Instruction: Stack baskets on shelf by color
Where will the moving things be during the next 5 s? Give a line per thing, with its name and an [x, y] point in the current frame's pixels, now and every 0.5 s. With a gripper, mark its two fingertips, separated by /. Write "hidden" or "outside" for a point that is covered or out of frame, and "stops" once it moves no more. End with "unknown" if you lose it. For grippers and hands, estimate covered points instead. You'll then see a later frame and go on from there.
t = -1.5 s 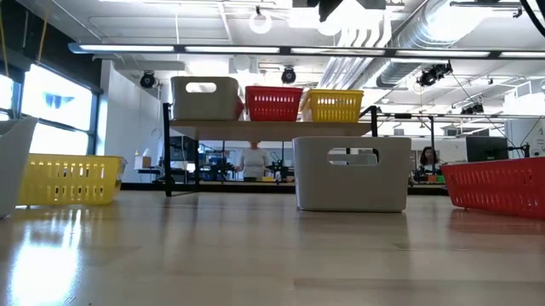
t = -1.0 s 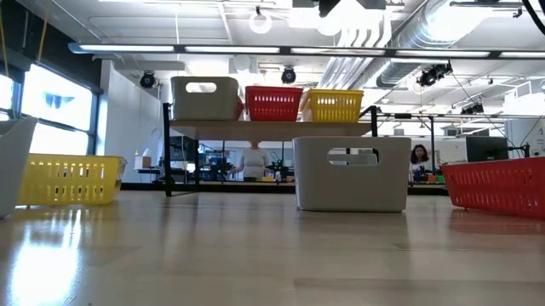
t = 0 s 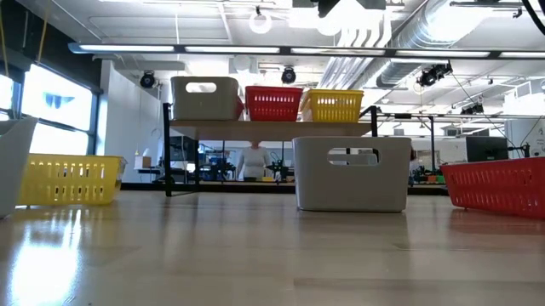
grey plastic bin: [0, 168] [0, 159] [0, 150] [24, 62] [89, 7] [204, 0] [217, 0] [207, 12] [205, 31] [203, 51] [203, 60]
robot's left gripper: outside outside outside outside outside outside outside [208, 4]/[208, 4] [195, 41]/[195, 41] [198, 51]/[198, 51] [201, 58]/[201, 58]
robot's right gripper: [314, 3]/[321, 16] [315, 4]/[322, 16] outside/[332, 11] outside outside outside [324, 0]/[332, 7] [322, 13]/[331, 19] [322, 21]/[331, 25] stops

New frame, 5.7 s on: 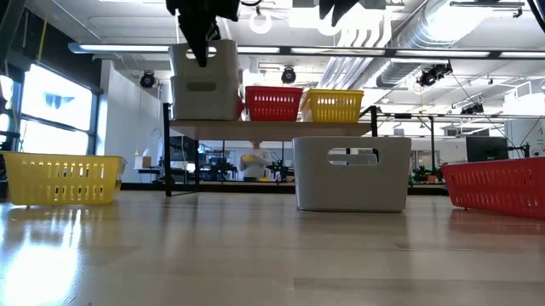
grey plastic bin: [204, 67] [204, 67] [205, 82] [205, 88] stops
robot's left gripper: [202, 66]/[202, 66] [202, 66]/[202, 66] [204, 67]/[202, 66] [204, 68]/[201, 66] [200, 59]/[197, 57] [195, 35]/[192, 31] [190, 6]/outside outside outside outside outside
robot's right gripper: [322, 21]/[331, 26] [322, 21]/[331, 26] [322, 21]/[331, 26] [322, 21]/[331, 26] [322, 16]/[331, 23] outside/[335, 6] [344, 3]/[349, 14] [400, 44]/[395, 52] [520, 65]/[503, 76] outside outside

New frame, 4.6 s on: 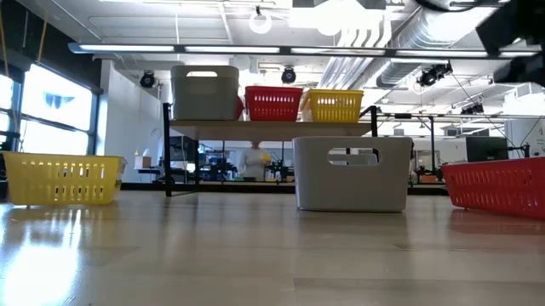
red slotted basket: [515, 187] [515, 187] [521, 171] [487, 86] [407, 37] [355, 37] [309, 38] [292, 49] [280, 62] [280, 68] [280, 74]
robot's left gripper: outside outside outside outside outside [195, 25]/[194, 22] [193, 31]/[193, 29] [192, 30]/[194, 27] stops
robot's right gripper: outside outside outside outside [426, 8]/[426, 8] [353, 17]/[353, 17] [318, 33]/[318, 33] [302, 45]/[302, 45] [289, 66]/[289, 66] [289, 76]/[289, 76] [293, 82]/[293, 82]

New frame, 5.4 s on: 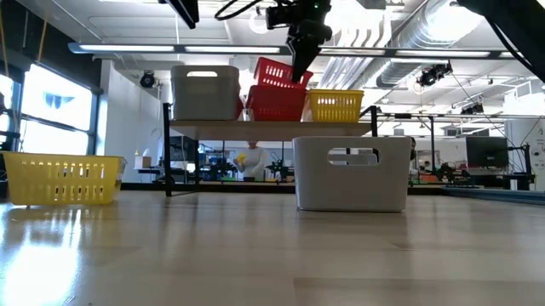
red slotted basket: [280, 79] [277, 89] [276, 98] [276, 99] stops
robot's left gripper: [192, 28]/[195, 23] [192, 28]/[195, 23] [192, 28]/[195, 23] [193, 28]/[194, 23] [193, 28]/[194, 23] [193, 28]/[194, 23] [193, 28]/[194, 23] [193, 28]/[194, 23] [192, 21]/[193, 14] [130, 48]/[135, 42] [65, 82]/[79, 85]
robot's right gripper: [294, 82]/[294, 82] [292, 81]/[291, 81] [296, 74]/[295, 74] [308, 77]/[307, 78] [298, 84]/[297, 85] [282, 82]/[282, 82] [276, 85]/[276, 85] [265, 82]/[265, 82] [275, 54]/[276, 55] [295, 41]/[295, 42] [302, 44]/[302, 45]

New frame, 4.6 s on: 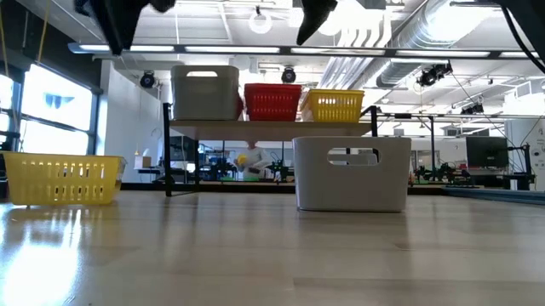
yellow slotted basket: [64, 178] [64, 178] [64, 178] [64, 178] [91, 151] [137, 105] [182, 59] [213, 30] [214, 46] [213, 48] [218, 46]
robot's left gripper: [119, 55]/[126, 50] [55, 91]/[70, 94] [23, 130]/[42, 136] [6, 165]/[29, 171] [19, 187]/[29, 188] [72, 157]/[72, 157] [148, 90]/[148, 90] [182, 58]/[182, 58] [184, 74]/[184, 74] [183, 74]/[183, 74] [189, 73]/[189, 72]
robot's right gripper: [298, 42]/[299, 43] [303, 44]/[303, 45] [303, 43]/[302, 44] [303, 43]/[303, 44] [305, 41]/[304, 42] [303, 5]/[300, 8] outside outside outside outside [226, 14]/[222, 20]

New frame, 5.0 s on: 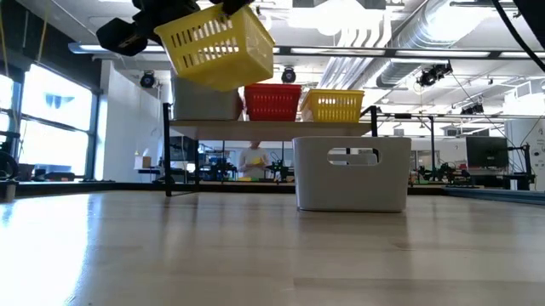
yellow slotted basket: [218, 46] [225, 52] [232, 59] [242, 60] [264, 39] [285, 18] [304, 23] [323, 35] [326, 61] [329, 83] [330, 83]
robot's left gripper: [189, 73]/[189, 72] [194, 71]/[194, 71] [191, 74]/[201, 68] [200, 62]/[211, 52] [205, 53]/[216, 42] [213, 65]/[223, 57] [214, 74]/[223, 67] stops
robot's right gripper: [226, 14]/[222, 20] [232, 31]/[232, 32] [236, 34]/[236, 34] [266, 39]/[266, 40] [296, 29]/[296, 29] outside outside [337, 25]/[337, 25] [347, 64]/[347, 64] [348, 79]/[348, 79] [351, 82]/[351, 82]

